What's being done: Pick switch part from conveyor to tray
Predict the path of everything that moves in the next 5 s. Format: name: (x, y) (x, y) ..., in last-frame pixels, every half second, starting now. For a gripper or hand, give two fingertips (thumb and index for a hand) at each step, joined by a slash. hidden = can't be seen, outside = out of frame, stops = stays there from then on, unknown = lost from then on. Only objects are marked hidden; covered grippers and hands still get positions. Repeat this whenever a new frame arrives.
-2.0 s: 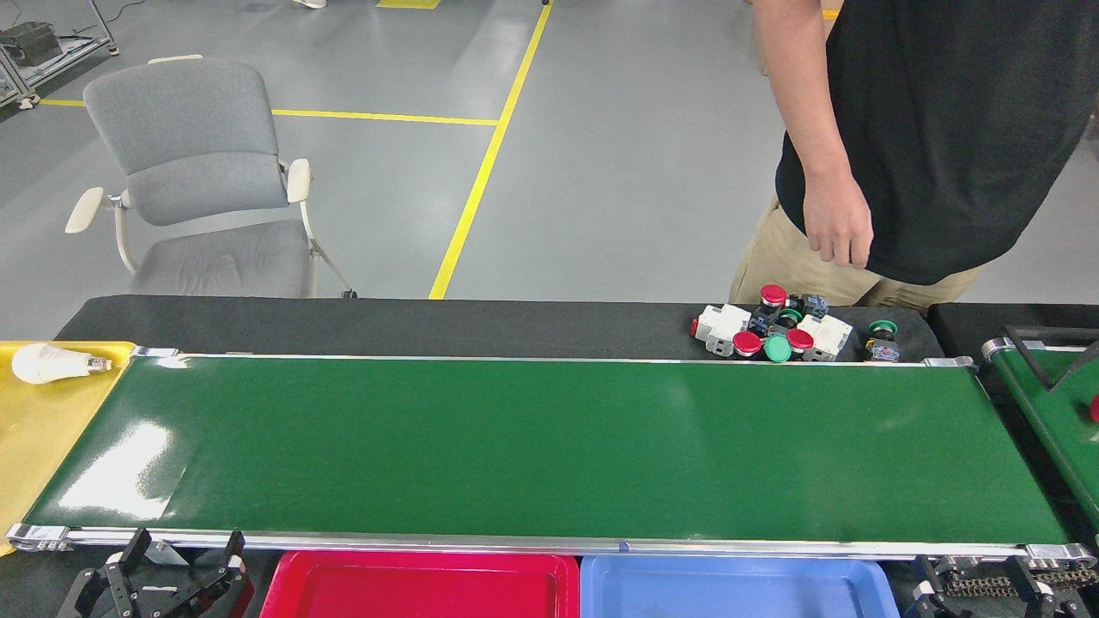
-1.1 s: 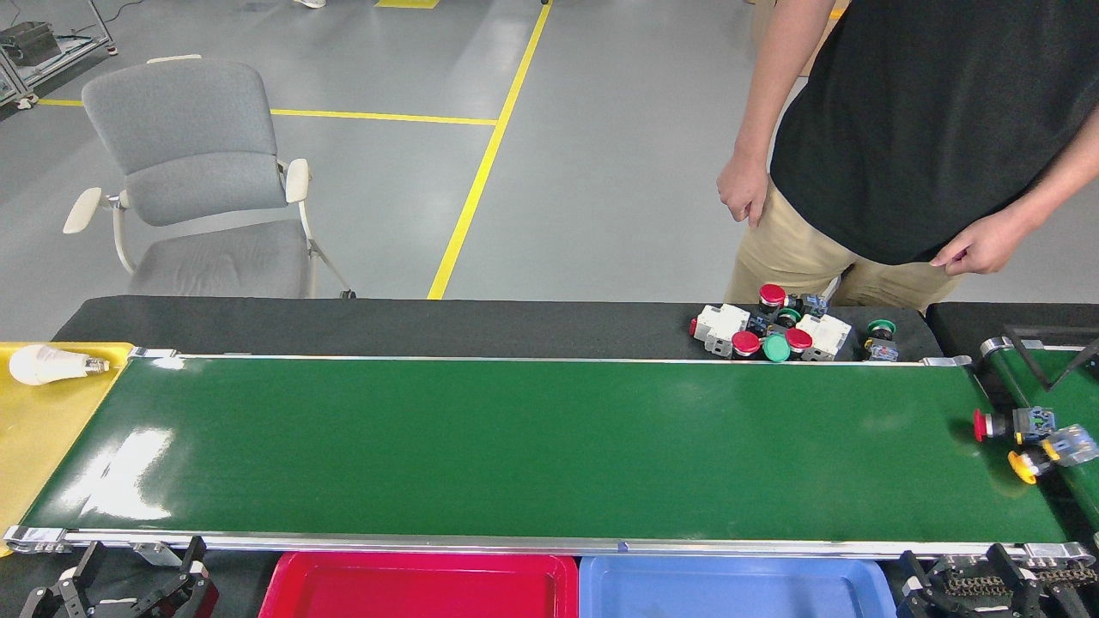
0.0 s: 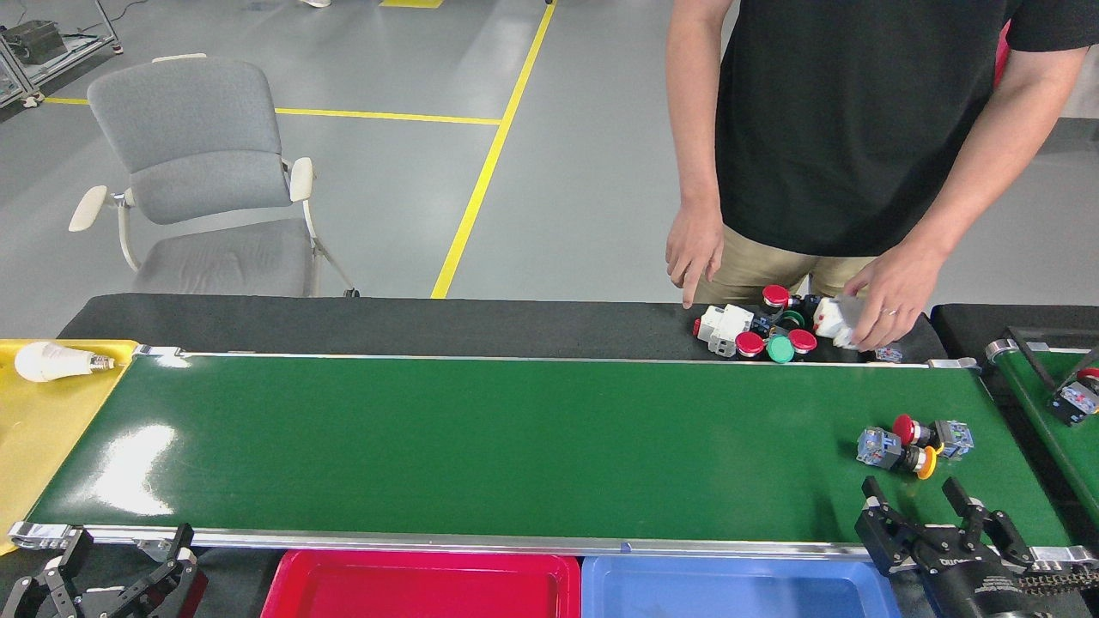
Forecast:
red push-button switch: (932, 434) (892, 434) (846, 433) (815, 426) (773, 429) (733, 428) (694, 427) (656, 427) (622, 426) (591, 424) (549, 423)
yellow push-button switch: (896, 452) (843, 448) (785, 439) (775, 426) (582, 537) hidden hidden hidden hidden hidden hidden
red push-button switch: (1077, 397) (1029, 419) (981, 447) (945, 450) (904, 450) (864, 450) (823, 449) (785, 448) (766, 434) (751, 427) (656, 463)
green push-button switch: hidden (1075, 422) (1036, 436) (986, 435) (946, 434) (908, 434) (868, 433) (829, 433) (806, 431) (779, 428) (614, 494)
white circuit breaker: (840, 319) hidden hidden hidden (1077, 422) (1039, 433) (1001, 444) (963, 448) (931, 451) (899, 452) (855, 449)
white circuit breaker: (723, 328) (723, 328) (723, 328) (723, 328) (723, 328) (723, 328) (723, 328) (727, 329) (733, 331) (760, 320) (1010, 268)
red push-button switch: (771, 309) (771, 309) (771, 309) (781, 319) (805, 319) (797, 274) hidden hidden (1042, 477) (998, 481) (945, 478)
red push-button switch: (805, 307) (807, 309) (807, 309) (810, 307) (807, 310) (804, 264) hidden hidden (1090, 400) (1087, 423) (1014, 456)
green push-button switch: (795, 323) (795, 323) (795, 323) (803, 334) (818, 341) (828, 322) hidden hidden hidden hidden (1060, 432)
green push-button switch: (886, 342) (886, 342) (886, 342) (889, 343) (875, 321) (868, 310) hidden hidden hidden hidden hidden
human hand on the left: (713, 278)/(687, 307) (743, 266)/(723, 283) (755, 256)/(741, 270) (801, 285)/(773, 307) (810, 313)/(793, 331) (818, 256)/(782, 287) outside (883, 261)/(867, 280) (822, 275)/(806, 287) (800, 303)/(760, 315) (950, 246)/(940, 286)
human hand on the right: (845, 290)/(855, 340) outside outside (871, 336)/(912, 360) (863, 308)/(895, 343) (841, 298)/(875, 331) (1022, 339)/(1035, 354) outside (1030, 297)/(1044, 306) (990, 285)/(1005, 296) (998, 239)/(1027, 275)
robot's left gripper: (93, 540)/(187, 534) (101, 539)/(194, 534) (102, 541)/(195, 537) (102, 542)/(195, 537) (101, 548)/(194, 543) (119, 556)/(207, 555) (114, 566)/(202, 564) (114, 562)/(202, 561) (115, 560)/(203, 558) stops
robot's right gripper: (946, 482)/(873, 481) (904, 461)/(838, 461) (798, 440)/(774, 444) (776, 434)/(775, 434) (611, 509)/(573, 579) (643, 484)/(597, 543) (949, 529)/(866, 518) (835, 461)/(760, 457) (839, 444)/(765, 440) (769, 417)/(766, 417) (568, 499)/(518, 569)

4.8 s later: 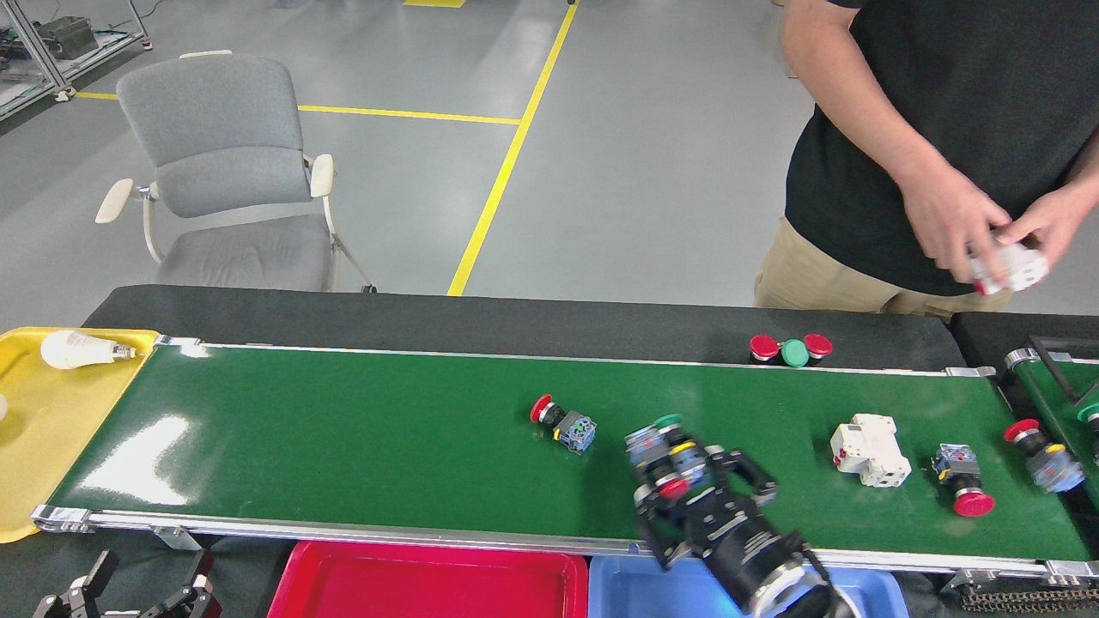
red push-button switch: (563, 424) (524, 422) (430, 433) (401, 426) (379, 417) (411, 476) (472, 584) hidden hidden hidden hidden
green push-button switch: (682, 450) (497, 571) (448, 587) (455, 583) (463, 577) stops
white circuit breaker: (871, 450) (828, 446) (727, 424) (693, 422) (664, 415) (670, 398) (732, 430) (824, 582) hidden (838, 615) (830, 613)
white circuit breaker: (1010, 268) hidden (1015, 398) (968, 417) (933, 433) (917, 443) (890, 448) (845, 446) (809, 449) (766, 448) (720, 444)
red push-button switch: (962, 479) (917, 476) (813, 441) (778, 436) (745, 428) (724, 426) (706, 432) (660, 429) (624, 431) (582, 429) (540, 429)
red push-button switch: (1042, 455) (965, 458) (854, 421) (822, 425) (794, 430) (777, 434) (751, 437) (703, 439) (667, 443) (625, 441) (579, 435)
green push-button switch: (1094, 424) (1002, 447) (892, 407) (861, 413) (836, 419) (819, 426) (792, 430) (747, 429) (713, 431) (671, 429) (630, 429)
green push-button switch: hidden hidden (1073, 364) (1037, 372) (993, 383) (937, 389) (882, 385) (840, 382) (809, 386) (767, 385) (728, 383)
green push-button switch: (793, 352) (790, 352) (734, 337) (741, 334) (769, 326) (804, 316) hidden hidden hidden hidden (1060, 393)
red push-button switch: (762, 348) (759, 348) (704, 335) (717, 334) (750, 327) (788, 318) hidden hidden hidden hidden hidden
red push-button switch: (817, 347) (812, 347) (758, 333) (763, 328) (787, 321) (819, 316) hidden hidden hidden hidden hidden
human hand on the left: (1006, 230)/(999, 283) (853, 273)/(838, 291) (772, 319)/(756, 343) (755, 332)/(724, 348) (769, 327)/(740, 349) (805, 309)/(793, 347) outside (814, 265)/(805, 281) (985, 520)/(1002, 566) (1060, 573)/(1078, 609) (1030, 314)/(1024, 337)
human hand on the right: (998, 239)/(1027, 275) outside (869, 235)/(867, 251) (800, 270)/(815, 298) (780, 296)/(798, 335) (914, 302)/(924, 334) (1078, 302)/(1097, 316) outside outside outside outside
robot's left gripper: (117, 560)/(205, 559) (239, 503)/(316, 515) (360, 468)/(433, 479) (378, 440)/(447, 447) (363, 410)/(420, 410) (401, 434)/(404, 434) (413, 562)/(475, 608) (166, 584)/(254, 574) (223, 537)/(305, 535) (449, 446)/(520, 476) (486, 453)/(553, 479)
robot's right gripper: (663, 449)/(658, 452) (533, 526)/(484, 604) (864, 503)/(786, 508) (763, 440)/(690, 446) (702, 418)/(638, 428) (648, 415)/(647, 415) (759, 449)/(757, 449) (887, 580)/outside (855, 536)/(780, 547) (727, 460)/(657, 482) (671, 445)/(605, 466)

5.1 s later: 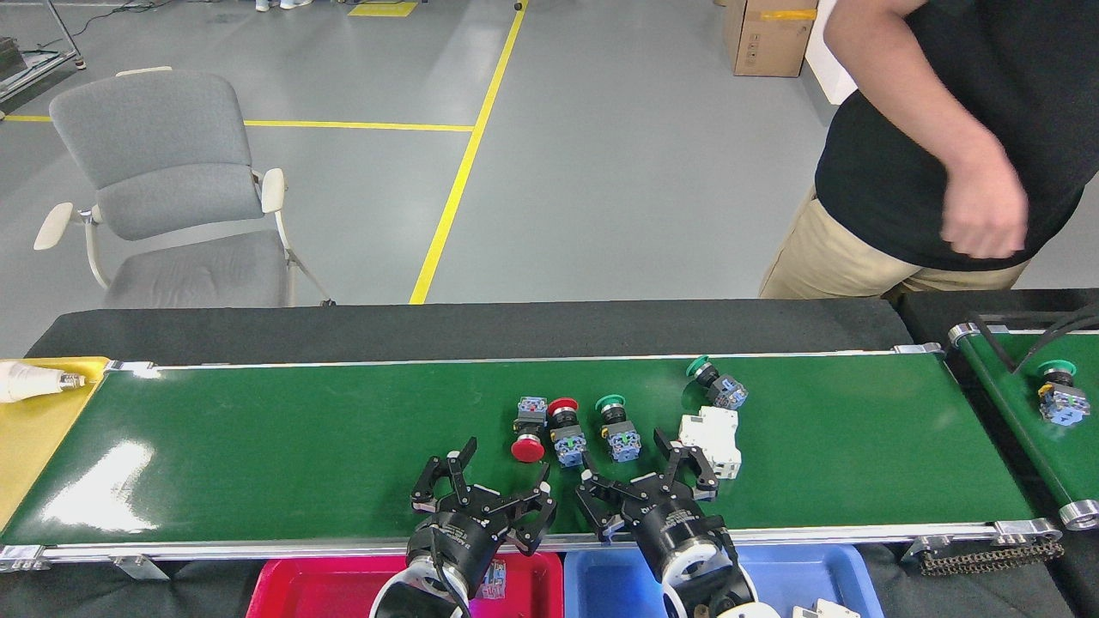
green push-button switch: (470, 580) (470, 577) (467, 577) (471, 577) (482, 573) (468, 578) (445, 585) (450, 582) (454, 579) (475, 571) (483, 568)
white circuit breaker: (708, 443) (676, 430) (648, 421) (616, 426) (596, 429) (549, 429) (482, 433) (449, 433) (414, 431) (406, 424) (379, 420)
red push-button switch: (529, 429) (494, 429) (457, 424) (430, 509) hidden hidden hidden hidden hidden (379, 611) (376, 612)
red push-button switch: (567, 433) (527, 421) (491, 404) (471, 412) (454, 412) (408, 415) (338, 426) (308, 423) (284, 430) (328, 484) (380, 586)
green push-button switch: (618, 429) (592, 426) (615, 429) (592, 523) (528, 581) (513, 601) (493, 604) (498, 601) (499, 599) (514, 599) (520, 599)
green push-button switch: (718, 383) (683, 381) (642, 383) (614, 386) (596, 386) (550, 388) (484, 391) (453, 391) (420, 390) (414, 382) (389, 380)
green push-button switch: (1060, 393) (1008, 400) (935, 393) (917, 406) (900, 419) (851, 414) (779, 402) (747, 405) (708, 405) (694, 403) (612, 439)
red push-button switch: hidden (1090, 407) (1041, 405) (958, 435) (934, 450) (885, 445) (814, 431) (780, 434) (741, 432) (723, 427) (640, 454)
red push-button switch: hidden hidden (1096, 402) (1076, 420) (1018, 458) (944, 460) (869, 443) (835, 444) (797, 437) (791, 447) (766, 449)
human hand on the left: (1020, 237)/(1006, 256) (854, 296)/(835, 310) (843, 300)/(824, 316) (853, 305)/(834, 319) (879, 312)/(860, 328) (866, 309)/(849, 325) (828, 297)/(811, 313) (836, 299)/(818, 314) (840, 301)/(823, 316) (874, 313)/(855, 327) (892, 319)/(871, 332)
human hand on the right: outside (1046, 306)/(1068, 309) (1039, 300)/(1065, 304) (1052, 305)/(1077, 310) (1088, 319)/(1097, 323) (1072, 313)/(1094, 316) (1023, 291)/(1050, 296) (1031, 295)/(1059, 300) (1029, 294)/(1054, 299) outside outside
robot's left gripper: (478, 443)/(545, 468) (460, 436)/(524, 455) (459, 433)/(471, 435) (419, 519)/(438, 532) (339, 544)/(396, 594) (125, 566)/(214, 555) (265, 449)/(340, 458) (279, 434)/(348, 438) (264, 412)/(306, 408) (323, 430)/(330, 431) (349, 551)/(405, 594)
robot's right gripper: (652, 432)/(588, 454) (589, 425)/(588, 426) (615, 430)/(614, 431) (596, 526)/(595, 527) (554, 531)/(499, 597) (723, 498)/(648, 521) (827, 511)/(745, 514) (820, 461)/(743, 459) (759, 428)/(689, 431) (703, 409)/(694, 410) (642, 409)/(639, 410)

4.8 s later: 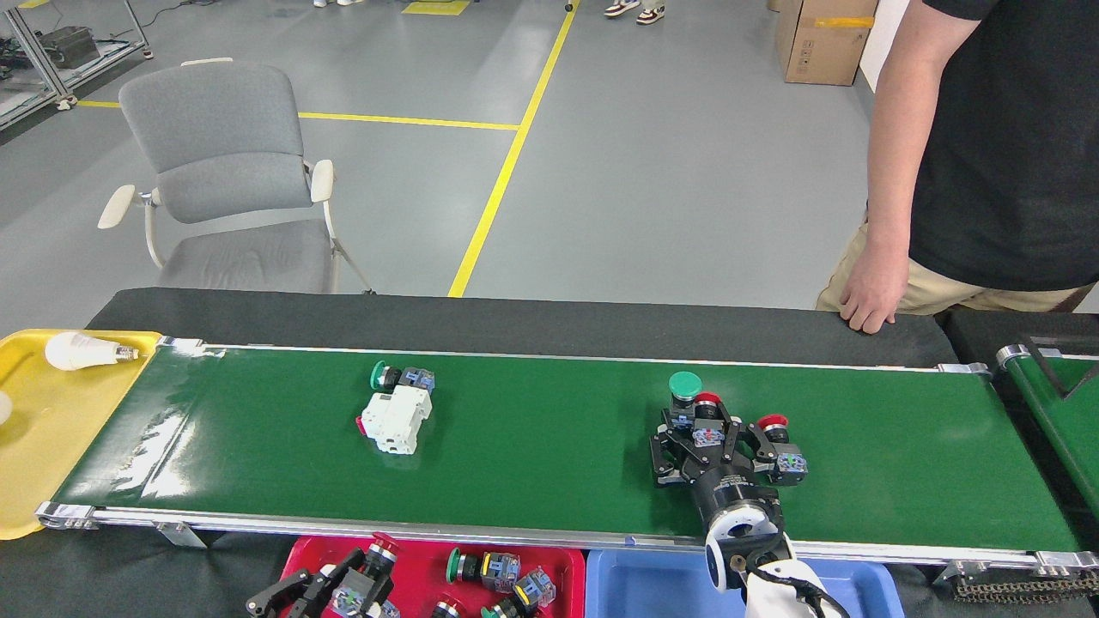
green push-button switch: (484, 568) (481, 568) (477, 573) (453, 580) (429, 589) (421, 592) (426, 591) (428, 592) (429, 591) (441, 587) (452, 584)
white circuit breaker: hidden hidden (841, 616) hidden (769, 604) (769, 604) (775, 604) (780, 603) (783, 603) (797, 606) (809, 609)
white circuit breaker: (393, 419) (356, 421) (311, 422) (235, 444) (157, 467) (104, 474) (121, 464) (408, 496) (612, 560) (635, 597) (644, 597)
red push-button switch: (366, 575) (403, 603) (387, 606) (362, 613) (366, 614) (368, 615) (372, 613) (374, 613) (376, 613) (371, 614) (364, 615)
green push-button switch: (520, 599) (518, 599) (515, 603) (494, 603) (474, 606) (467, 608) (472, 607) (474, 606) (475, 606) (486, 605) (496, 604)
green push-button switch: (402, 379) (366, 381) (321, 383) (245, 402) (168, 425) (116, 435) (88, 428) (56, 428) (22, 433) (3, 433) (0, 431)
green push-button switch: (682, 400) (494, 507) (345, 609) hidden hidden hidden hidden hidden hidden hidden hidden
red push-button switch: (708, 424) (527, 505) (430, 595) (402, 606) hidden hidden hidden hidden hidden (398, 608) (398, 608)
red push-button switch: (781, 448) (738, 450) (689, 446) (620, 441) (552, 445) (502, 450) (467, 453) (431, 457) (392, 463) (367, 462) (337, 458)
human hand on the left: (893, 319)/(872, 333) (889, 317)/(869, 331) (881, 312)/(860, 328) (833, 298)/(815, 312) (794, 288)/(777, 303) (780, 285)/(763, 300) (786, 287)/(769, 302) (789, 288)/(772, 302) (790, 288)/(773, 302) (810, 294)/(792, 307) (828, 299)/(809, 312)
human hand on the right: outside outside (1089, 319)/(1097, 323) (1029, 291)/(1055, 297) (980, 274)/(1008, 279) (962, 268)/(991, 273) (969, 270)/(997, 275) (973, 271)/(1000, 276) (974, 272)/(1001, 277) (997, 282)/(1025, 287) (1020, 290)/(1047, 295)
robot's left gripper: (349, 556)/(399, 596) (238, 509)/(309, 532) (143, 510)/(227, 512) (148, 503)/(226, 500) (91, 511)/(171, 498) (63, 497)/(129, 476) (92, 476)/(99, 474) (438, 515)/(445, 518) (602, 553)/(668, 616) (215, 537)/(300, 538) (175, 566)/(258, 572)
robot's right gripper: (695, 407)/(693, 407) (510, 490)/(460, 557) (517, 471)/(460, 534) (839, 539)/(760, 539) (871, 547)/(791, 546) (865, 524)/(787, 523) (849, 508)/(774, 512) (879, 498)/(800, 501) (912, 512)/(831, 519) (937, 512)/(854, 518) (950, 512)/(866, 516)

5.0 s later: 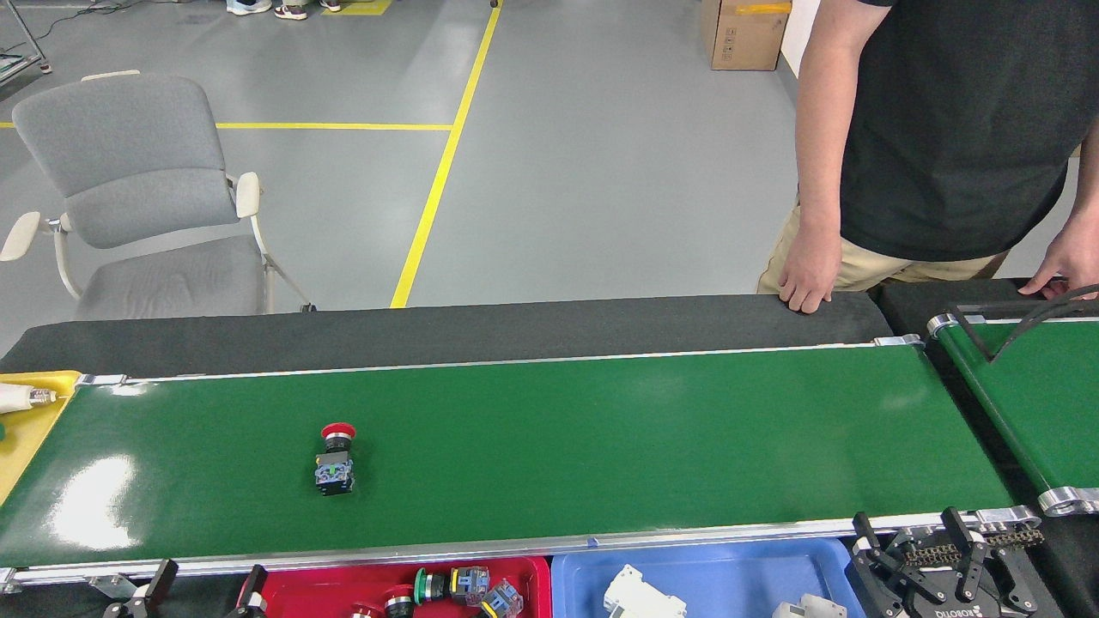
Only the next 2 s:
red push-button switch: (335, 458) (292, 463) (248, 466) (251, 463) (415, 562)
human hand on the right: (1020, 290)/(1047, 295) (1009, 287)/(1036, 292) (1008, 287)/(1035, 292) (1020, 291)/(1048, 296) (1045, 302)/(1072, 307)
robot's left gripper: (180, 565)/(262, 571) (223, 496)/(296, 503) (222, 471)/(286, 472) (246, 469)/(255, 469) (393, 550)/(452, 599)
robot's right gripper: (950, 512)/(866, 516) (941, 515)/(859, 521) (939, 519)/(858, 525) (925, 522)/(844, 526) (912, 525)/(833, 528)

